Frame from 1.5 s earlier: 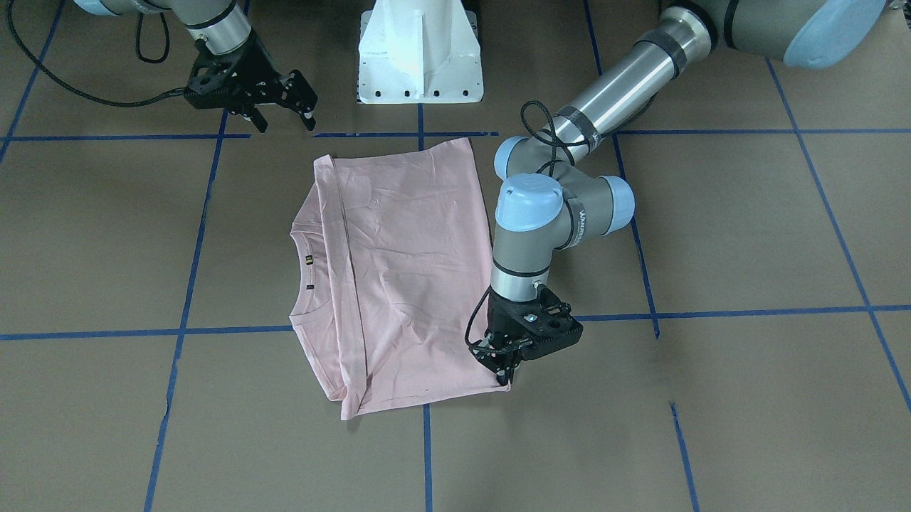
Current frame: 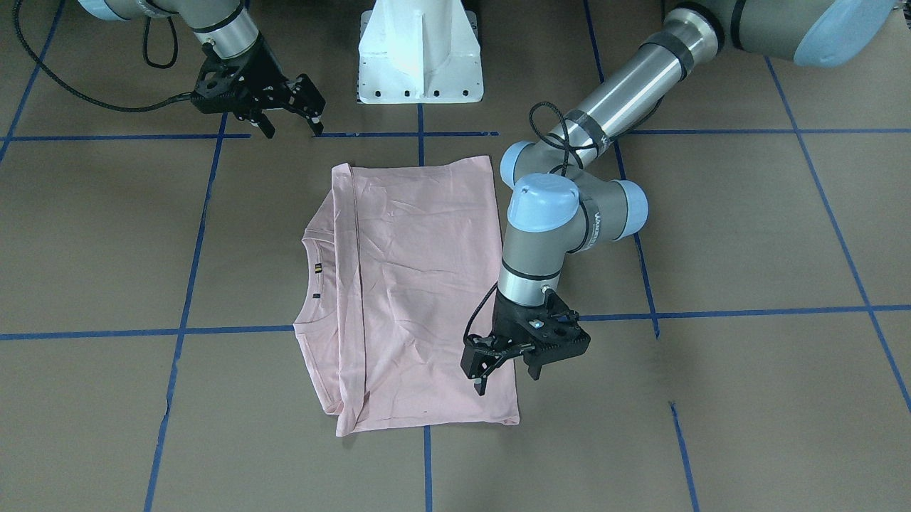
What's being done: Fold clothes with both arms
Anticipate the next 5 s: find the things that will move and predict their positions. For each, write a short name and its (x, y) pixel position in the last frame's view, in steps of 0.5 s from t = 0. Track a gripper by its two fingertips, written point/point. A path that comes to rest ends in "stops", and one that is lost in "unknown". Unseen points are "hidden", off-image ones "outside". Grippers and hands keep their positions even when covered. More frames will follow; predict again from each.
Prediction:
robot's left gripper: (530, 380)/(481, 393) (530, 247)/(487, 261) (501, 159)/(468, 180) (494, 140)/(463, 163) (495, 146)/(466, 168) (496, 152)/(469, 172) (490, 158)/(473, 170) (479, 163)/(478, 163) (474, 157)/(473, 157) stops
robot's right gripper: (319, 133)/(275, 135) (317, 135)/(272, 138) (313, 139)/(268, 141) (313, 141)/(267, 143) (313, 141)/(268, 143) (313, 142)/(268, 143) (311, 142)/(266, 144) (310, 143)/(265, 145) (317, 161)/(273, 157) (353, 184)/(312, 170) (365, 189)/(326, 172)

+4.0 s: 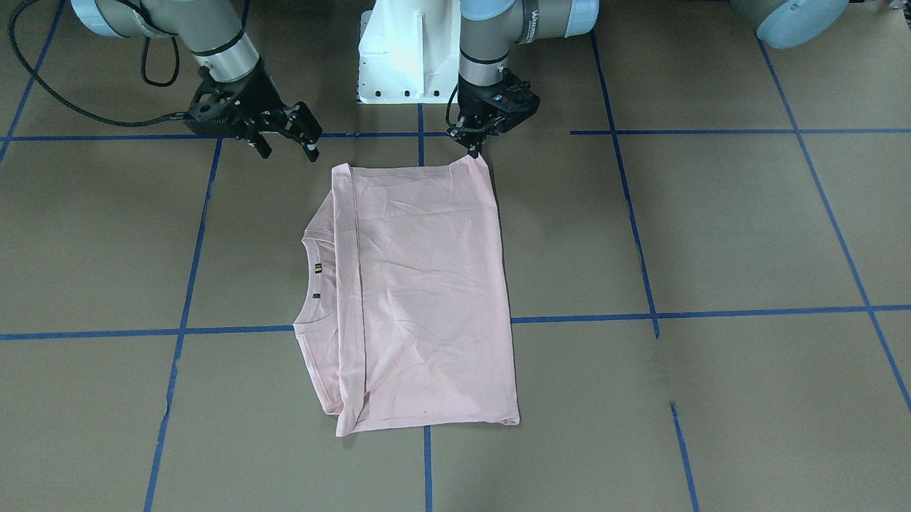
pink T-shirt: (413, 296) (413, 296) (413, 296) (413, 296) (413, 295) (412, 292) (411, 289) (415, 268) (418, 247) (421, 244) (422, 259)
robot's left gripper: (474, 157)/(473, 157) (473, 155)/(472, 156) (471, 153)/(471, 154) (471, 152)/(470, 153) (471, 152)/(471, 153) (472, 152)/(471, 153) (471, 152)/(471, 152) (473, 141)/(472, 142) (475, 103)/(474, 103) (476, 92)/(475, 93) (486, 142)/(486, 142)
robot's right gripper: (316, 160)/(272, 157) (352, 184)/(311, 170) (365, 189)/(326, 172) (363, 193)/(324, 175) (361, 194)/(324, 177) (348, 190)/(342, 187) (355, 187)/(353, 186) (356, 178)/(354, 177) (359, 147)/(357, 147) (363, 138)/(361, 137) (359, 179)/(357, 178)

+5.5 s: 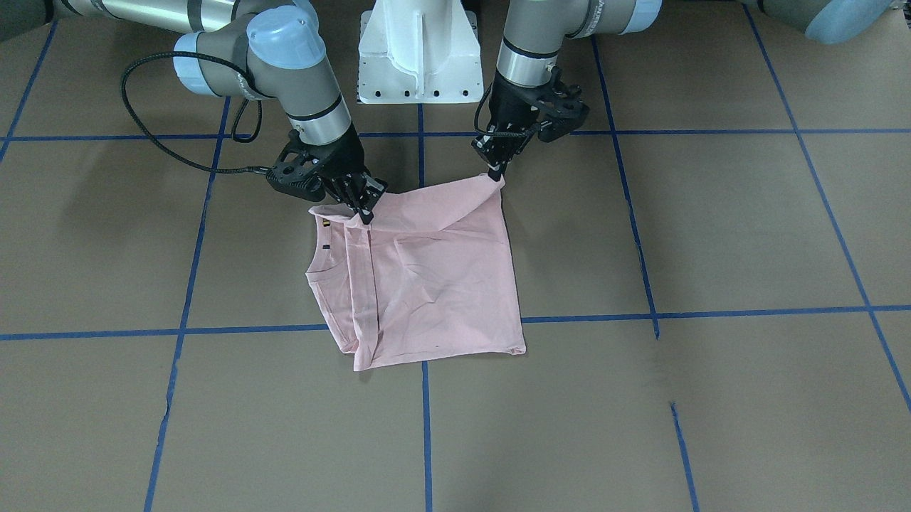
pink T-shirt: (424, 274) (424, 290) (424, 306) (421, 311) (417, 313) stops
robot's left gripper: (495, 180)/(494, 181) (502, 253)/(501, 253) (518, 296)/(517, 296) (573, 351)/(552, 367) (587, 343)/(550, 366) (708, 332)/(659, 345) (907, 290)/(837, 291) outside outside outside outside
robot's right gripper: (368, 221)/(366, 220) (371, 272)/(369, 271) (361, 313)/(359, 312) (345, 393)/(322, 377) (311, 428)/(266, 397) (145, 435)/(88, 414) outside outside outside outside outside

